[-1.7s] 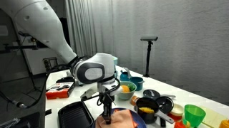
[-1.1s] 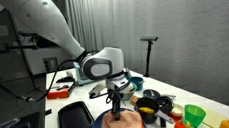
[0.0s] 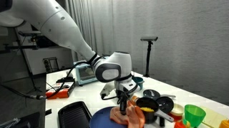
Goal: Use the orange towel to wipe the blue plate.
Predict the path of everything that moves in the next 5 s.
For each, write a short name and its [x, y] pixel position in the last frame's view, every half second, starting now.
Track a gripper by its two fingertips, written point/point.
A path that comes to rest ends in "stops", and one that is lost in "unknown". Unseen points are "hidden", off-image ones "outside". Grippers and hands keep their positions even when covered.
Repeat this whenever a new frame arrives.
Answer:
orange towel: [128, 115] [123, 117] [117, 120] [117, 125] [119, 123] [121, 122] [120, 117] [119, 119] [117, 126] [124, 127] [133, 127]
blue plate: [116, 123] [118, 125] [120, 127] [119, 127] [119, 127] [118, 127] [119, 127] stops
gripper: [124, 116]/[124, 115] [116, 113]/[115, 112] [109, 122]/[109, 121] outside outside [116, 123]/[116, 123] [115, 116]/[115, 116] [114, 112]/[114, 112] outside outside outside

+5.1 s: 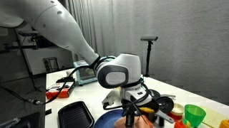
orange towel: [134, 127] [125, 122] [119, 121] [122, 127] [132, 127] [130, 124] [127, 120] [124, 115] [120, 111] [116, 106] [111, 97]
blue plate: [121, 127] [120, 126] [119, 125] [119, 126] [119, 126] [119, 125] [118, 124] [117, 123] [116, 120] [114, 118] [114, 118]
gripper: outside [124, 121]/[124, 121] [112, 125]/[112, 124] outside outside outside/[127, 127] [123, 121]/[123, 121] [118, 117]/[118, 117] [113, 108]/[113, 108] [112, 104]/[112, 104] [111, 89]/[111, 89]

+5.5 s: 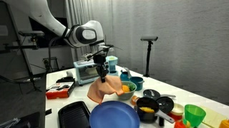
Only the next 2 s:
orange towel: [105, 88] [102, 92] [99, 96] [101, 96] [102, 96]
gripper: [104, 82]/[104, 82] [96, 93]/[96, 93] [96, 95]/[96, 95] [98, 95]/[98, 95] [101, 93]/[98, 92]

